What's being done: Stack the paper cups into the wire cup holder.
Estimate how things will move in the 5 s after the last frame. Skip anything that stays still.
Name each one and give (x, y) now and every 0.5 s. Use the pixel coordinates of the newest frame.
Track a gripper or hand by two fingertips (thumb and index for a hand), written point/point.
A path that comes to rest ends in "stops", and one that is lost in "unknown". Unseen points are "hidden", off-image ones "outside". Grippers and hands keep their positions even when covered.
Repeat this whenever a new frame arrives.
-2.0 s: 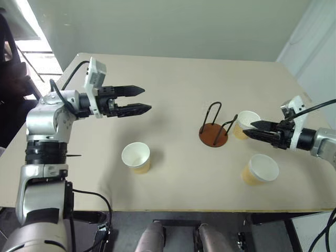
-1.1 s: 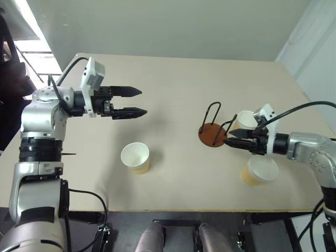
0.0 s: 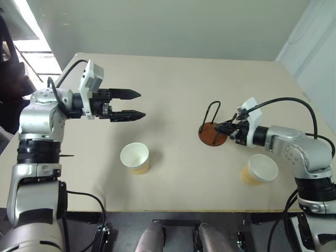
wire cup holder with wooden base: (216, 128) (211, 134) (203, 139) (199, 144) (195, 149) stops
yellow paper cup: (245, 125) (245, 125) (245, 125) (244, 124) (244, 124) (244, 124) (244, 124) (244, 124) (244, 124) (241, 115) (238, 99)
left gripper: (141, 96)/(146, 114) (143, 97)/(148, 116) (145, 105)/(146, 125) (147, 114)/(145, 136) (148, 124)/(143, 148) (148, 124)/(144, 147) (148, 124)/(144, 146) (150, 123)/(146, 145) (154, 121)/(150, 142) (155, 120)/(152, 141) (157, 119)/(153, 141)
right gripper: (217, 125)/(214, 128) (214, 131)/(212, 133) (207, 137)/(206, 140) (204, 143)/(203, 146) (201, 149)/(200, 153) (205, 144)/(205, 155) (212, 134)/(213, 156) (228, 125)/(229, 151) (243, 118)/(244, 143) (245, 111)/(246, 130) (244, 101)/(243, 111)
human hand: outside (38, 97)/(32, 106) (31, 98)/(26, 107) (21, 101)/(17, 109) (12, 104)/(8, 112) (14, 104)/(11, 111) stops

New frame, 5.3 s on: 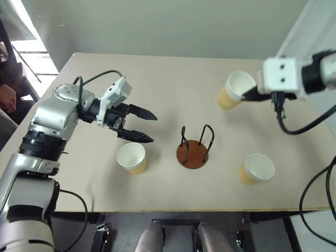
yellow paper cup: (236, 90) (215, 96) (208, 118) (203, 129) (197, 140) stops
yellow paper cup: (133, 158) (133, 158) (133, 158) (133, 158) (133, 158) (132, 158) (132, 157) (132, 157) (133, 157) (134, 154) (140, 144)
left gripper: (158, 119)/(154, 141) (163, 118)/(159, 138) (163, 116)/(159, 137) (162, 115)/(158, 137) (162, 117)/(158, 139) (141, 127)/(134, 150) (140, 114)/(132, 137) (140, 111)/(131, 134) (139, 117)/(129, 140) (143, 130)/(133, 150) (148, 125)/(143, 139)
right gripper: (243, 95)/(240, 100) (222, 100)/(221, 106) (214, 122)/(213, 127) (209, 133)/(208, 137) (194, 117)/(194, 127) (200, 85)/(199, 98) (229, 88)/(228, 101) (248, 89)/(248, 102) (254, 92)/(255, 104) (248, 100)/(250, 113) (247, 106)/(249, 119)
human hand: (16, 104)/(13, 111) (15, 103)/(12, 111) (14, 102)/(11, 110) (14, 102)/(11, 110) (14, 103)/(11, 111) (14, 104)/(11, 112) (5, 112)/(3, 119) outside outside (5, 100)/(2, 106) (10, 99)/(7, 106)

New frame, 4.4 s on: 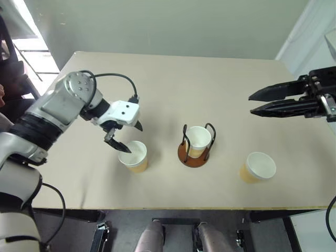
yellow paper cup: (133, 156) (139, 146) (144, 135) (156, 111) (181, 97) (197, 101) (202, 115) (203, 122) (204, 130) (203, 138) (202, 137)
left gripper: (142, 131)/(131, 153) (147, 126)/(141, 141) (152, 121)/(151, 130) (165, 97)/(166, 103) (190, 82)/(191, 89) (207, 86)/(208, 94) (212, 101)/(211, 108) (214, 107)/(210, 116) (217, 110)/(210, 123) (211, 90)/(203, 111) (185, 77)/(182, 96)
right gripper: (248, 99)/(250, 111) (247, 104)/(249, 118) (246, 110)/(249, 124) (248, 112)/(252, 125) (253, 111)/(256, 125) (256, 111)/(259, 125) (257, 111)/(259, 124) (256, 110)/(258, 123) (256, 109)/(258, 122) (260, 121)/(261, 133) (268, 149)/(269, 160)
human hand: (4, 100)/(1, 106) (9, 99)/(6, 106) (14, 98)/(10, 106) (16, 98)/(12, 105) (17, 98)/(13, 105) (20, 99)/(16, 106) (21, 100)/(17, 107) (21, 101)/(17, 108) stops

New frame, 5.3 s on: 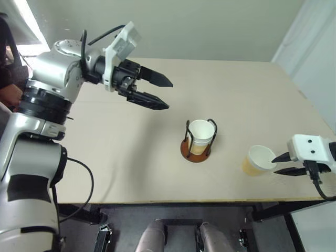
yellow paper cup: (259, 161) (258, 162) (258, 163) (250, 135) (241, 106) (227, 99) (218, 110) (210, 122) (198, 132) (201, 136) (196, 135)
left gripper: (173, 86)/(169, 107) (170, 86)/(167, 107) (167, 85)/(165, 106) (164, 88)/(163, 108) (161, 90)/(160, 110) (160, 94)/(159, 114) (159, 97)/(157, 117) (158, 101)/(155, 121) (158, 100)/(155, 120) (154, 94)/(154, 112) (141, 93)/(146, 107)
right gripper: (271, 162)/(274, 172) (266, 165)/(268, 174) (260, 169)/(262, 176) (254, 141)/(253, 149) (248, 114)/(244, 122) (235, 106)/(231, 115) (227, 117)/(224, 125) (219, 127)/(217, 135) (202, 128)/(206, 140) (219, 91)/(216, 106) (270, 98)/(259, 102)
human hand: (23, 102)/(18, 110) (19, 104)/(15, 111) (16, 104)/(13, 112) (15, 104)/(11, 112) (14, 104)/(10, 112) (12, 104)/(9, 111) (11, 105)/(8, 112) (11, 105)/(7, 112) (11, 106)/(7, 113) (13, 106)/(9, 113) outside

